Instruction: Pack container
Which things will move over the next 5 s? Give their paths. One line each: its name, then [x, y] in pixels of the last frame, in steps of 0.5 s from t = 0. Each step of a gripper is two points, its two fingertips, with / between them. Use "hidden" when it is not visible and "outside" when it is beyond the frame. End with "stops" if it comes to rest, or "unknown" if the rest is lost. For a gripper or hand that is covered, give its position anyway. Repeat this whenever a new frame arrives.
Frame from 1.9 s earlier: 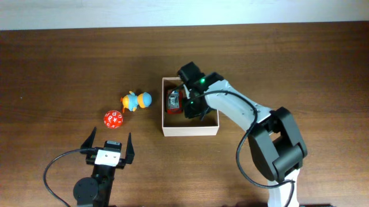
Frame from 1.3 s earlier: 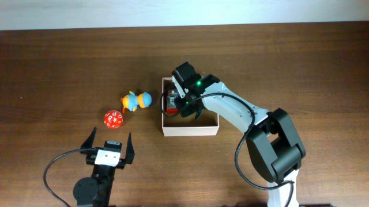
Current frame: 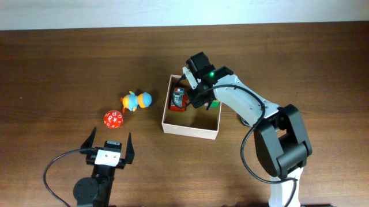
multicolored puzzle cube: [213, 97] [213, 97] [213, 97] [213, 97] [213, 97] [213, 97] [212, 97] [210, 95] [208, 94] stops
robot's right gripper: [193, 100]/[201, 95] [193, 90]/[201, 86] [209, 83]/[218, 81] [233, 80]/[242, 80] [231, 85]/[240, 85] [227, 83]/[235, 83] [223, 84]/[232, 84] [220, 81]/[229, 81] [218, 79]/[227, 79] [217, 78]/[226, 77] [230, 76]/[243, 76]

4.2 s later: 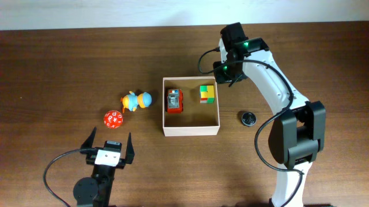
robot's right gripper: [218, 79]/[226, 78] [216, 78]/[228, 76] [241, 75]/[257, 76] [246, 71]/[267, 72] [247, 99]/[278, 99] [244, 113]/[269, 116] [239, 116]/[262, 119] [239, 119]/[258, 122] [242, 119]/[255, 121] [242, 118]/[254, 119] [236, 112]/[248, 113]

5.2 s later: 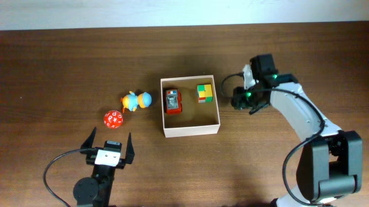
robot's right gripper: [232, 101]/[244, 102] [216, 81]/[226, 80] [180, 91]/[190, 85] [181, 96]/[192, 91] [183, 97]/[194, 92] [183, 96]/[194, 91] [181, 96]/[195, 90] [180, 79]/[197, 72] [242, 48]/[274, 52] [311, 49]/[338, 68] [319, 50]/[345, 71]

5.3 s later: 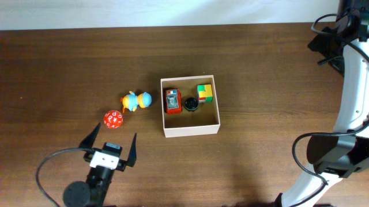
blue and orange toy duck: [137, 101] [137, 101] [137, 101] [136, 101] [136, 101] [133, 98] [137, 87] [183, 96] [200, 105] [202, 109] [203, 110]
robot's left gripper: [102, 123]/[134, 133] [92, 87]/[126, 98] [106, 76]/[132, 82] [120, 94]/[138, 96] [125, 99]/[127, 99] [126, 98]/[126, 98] [133, 74]/[133, 74] [185, 87]/[185, 87] [197, 95]/[197, 95] [201, 106]/[201, 106] [209, 94]/[203, 119]

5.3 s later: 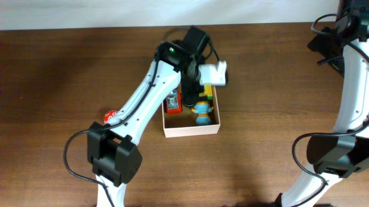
red many-sided letter die: [113, 119] [113, 119] [113, 119] [113, 119] [111, 121] [108, 124] [107, 126] [110, 129] [113, 126] [140, 86] [164, 93]
robot's left gripper: [201, 74]/[203, 101] [139, 45]/[164, 60] [98, 70]/[128, 73] [103, 98]/[130, 97] [103, 116]/[129, 114] [100, 121]/[126, 118] [99, 124]/[124, 121] [104, 131]/[117, 130] [108, 126]/[120, 125] [137, 87]/[147, 86] [167, 91]/[172, 94]

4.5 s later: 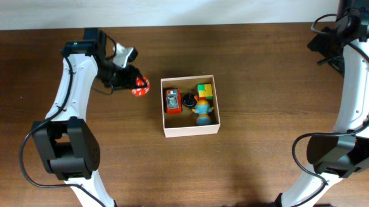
red many-sided letter die: [140, 86] [164, 93] [181, 112] [176, 114] [176, 117] [175, 119] [176, 122] [179, 123] [180, 123] [185, 123] [185, 122]
robot's left gripper: [137, 87]/[147, 86] [167, 91]/[172, 94] [182, 110]/[187, 118] [174, 113]/[180, 121] [172, 112]/[181, 125] [172, 111]/[181, 125] [169, 92]/[182, 108] [102, 68]/[132, 73] [75, 73]/[107, 71] [75, 86]/[107, 85] [57, 50]/[94, 47]

